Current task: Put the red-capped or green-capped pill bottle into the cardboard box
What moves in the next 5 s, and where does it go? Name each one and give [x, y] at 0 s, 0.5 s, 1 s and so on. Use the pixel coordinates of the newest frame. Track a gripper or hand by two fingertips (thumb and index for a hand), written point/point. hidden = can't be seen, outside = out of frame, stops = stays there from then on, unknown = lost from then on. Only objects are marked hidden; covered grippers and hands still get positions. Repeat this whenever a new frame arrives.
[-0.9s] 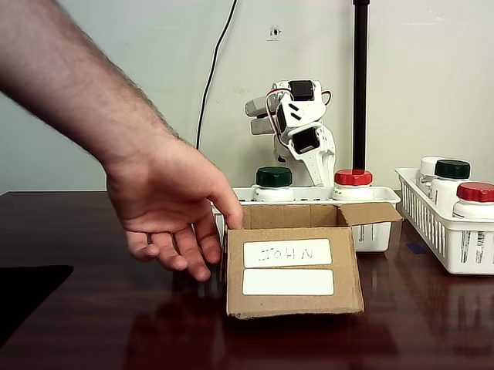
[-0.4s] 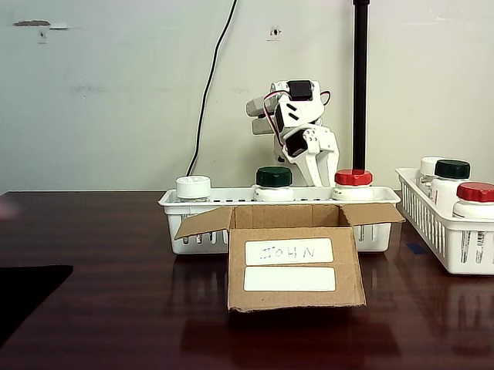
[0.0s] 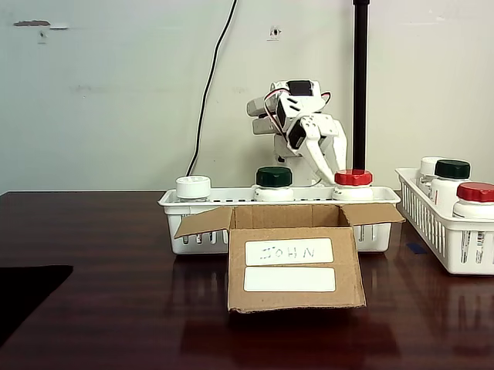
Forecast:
green-capped pill bottle: [274, 207] [274, 207] [274, 207] [274, 207] [274, 207] [274, 207] [259, 219] [247, 230] stops
red-capped pill bottle: [474, 226] [474, 226] [474, 226] [474, 226] [474, 226] [474, 226] [474, 226] [474, 225] [473, 224] [451, 148] [377, 158]
white robot gripper: [334, 184]/[342, 182] [359, 127]/[366, 126] [397, 93]/[425, 93] [415, 122]/[448, 120] [433, 151]/[471, 147] [451, 180]/[492, 174] [459, 199]/[492, 190] [467, 213]/[492, 202] [473, 210]/[492, 201] [458, 126]/[487, 131] [372, 138]/[413, 144]
human hand: outside outside outside outside outside [259, 194]/[296, 179] [243, 203]/[279, 187] [223, 207]/[259, 187] [186, 188]/[224, 153] outside outside

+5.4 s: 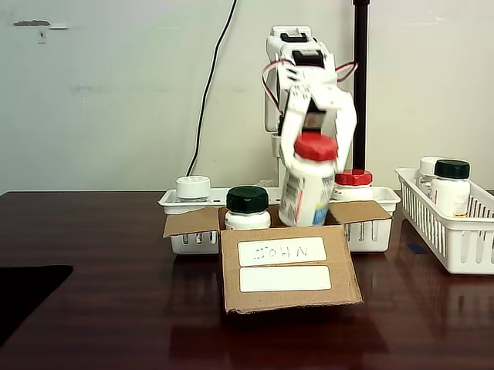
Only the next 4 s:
cardboard box labeled JOHN: [284, 257] [284, 257] [284, 257] [284, 257] [283, 254] [148, 230] hidden hidden hidden
green-capped pill bottle: [249, 233] [249, 233] [249, 233] [249, 233] [249, 230] [147, 210] hidden hidden hidden
red-capped pill bottle: [309, 182] [303, 220] [298, 230] [295, 230] [295, 230] [201, 210] hidden hidden hidden
white robot gripper: [289, 167]/[340, 171] [280, 202]/[333, 205] [300, 148]/[330, 150] [317, 108]/[326, 109] [316, 135]/[324, 136] [313, 179]/[322, 180] [322, 193]/[331, 192] [327, 195]/[334, 194] [330, 195]/[335, 193]
human hand: outside outside outside [183, 189]/[176, 245] [215, 210]/[213, 228] [99, 191]/[80, 214] outside outside outside

